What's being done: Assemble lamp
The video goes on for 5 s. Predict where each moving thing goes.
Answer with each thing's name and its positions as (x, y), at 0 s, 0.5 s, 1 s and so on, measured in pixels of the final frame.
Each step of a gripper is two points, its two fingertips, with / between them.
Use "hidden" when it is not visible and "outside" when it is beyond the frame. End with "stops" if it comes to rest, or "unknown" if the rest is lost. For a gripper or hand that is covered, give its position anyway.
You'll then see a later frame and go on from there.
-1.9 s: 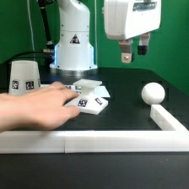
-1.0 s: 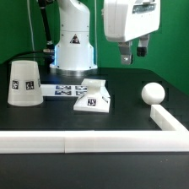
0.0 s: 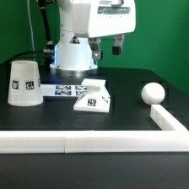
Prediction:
white lamp base: (92, 98) (92, 98) (92, 98) (92, 98) (93, 98) (93, 98) (94, 98) (103, 101) (121, 111) (136, 118) (144, 121)
gripper: (99, 58)/(116, 55) (84, 62)/(111, 61) (81, 64)/(111, 63) (79, 72)/(108, 73) (80, 83)/(109, 83) (81, 85)/(109, 85) (84, 85)/(106, 85) (91, 88)/(114, 87) (108, 97)/(132, 95) (128, 106)/(153, 103) (134, 110)/(161, 107)

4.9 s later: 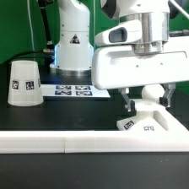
gripper: (135, 110)/(161, 107) (131, 109)/(164, 105) (126, 78)/(159, 76) (131, 78)/(162, 78) (135, 80)/(165, 79) (141, 80)/(170, 80) (137, 79)/(166, 80) (136, 80)/(165, 81) (136, 80)/(164, 83) (140, 87)/(168, 89) (140, 91)/(168, 93)

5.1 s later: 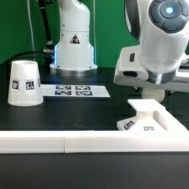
white lamp bulb: (153, 93) (153, 93) (151, 93) (143, 76) (141, 72) (141, 71) (138, 69) (136, 67) (136, 63) (143, 60) (149, 62)
gripper: (140, 91)/(167, 94) (138, 95)/(165, 98) (140, 95)/(162, 98) (132, 81)/(155, 82) (129, 76)/(154, 75) (125, 76)/(151, 74) (124, 72)/(152, 69) (122, 63)/(150, 62) (122, 64)/(149, 62) (134, 58)/(163, 57) (137, 60)/(165, 59)

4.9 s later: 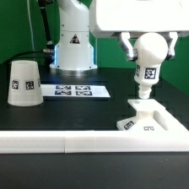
white lamp bulb: (149, 61) (148, 67) (149, 74) (147, 74) stops
gripper: (136, 59)/(165, 59) (136, 66)/(164, 65) (137, 73)/(164, 72) (137, 73)/(164, 73) (134, 73)/(166, 72) (131, 66)/(164, 66) (130, 59)/(163, 59) (130, 66)/(163, 63) (128, 71)/(161, 67) (132, 71)/(159, 68) (132, 71)/(163, 68)

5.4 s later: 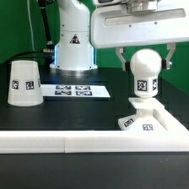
white lamp bulb: (146, 75) (148, 76) (149, 76) (149, 76) (150, 76) (150, 76) (150, 76) (149, 76) stops
gripper: (132, 70)/(162, 69) (137, 70)/(163, 71) (142, 70)/(163, 72) (136, 73)/(171, 71) (134, 73)/(171, 69) (137, 72)/(165, 68) (144, 73)/(161, 69) (146, 73)/(155, 69) (146, 73)/(155, 69) (139, 73)/(161, 70) (135, 72)/(163, 70)

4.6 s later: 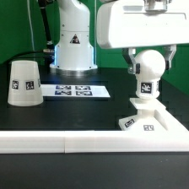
gripper: (138, 73)/(162, 70) (134, 72)/(163, 70) (130, 72)/(162, 71) (134, 71)/(162, 72) (138, 71)/(161, 72) (139, 70)/(164, 73) (136, 73)/(173, 72) (135, 74)/(172, 71) (141, 74)/(168, 69) (146, 75)/(163, 69) (151, 75)/(158, 70)

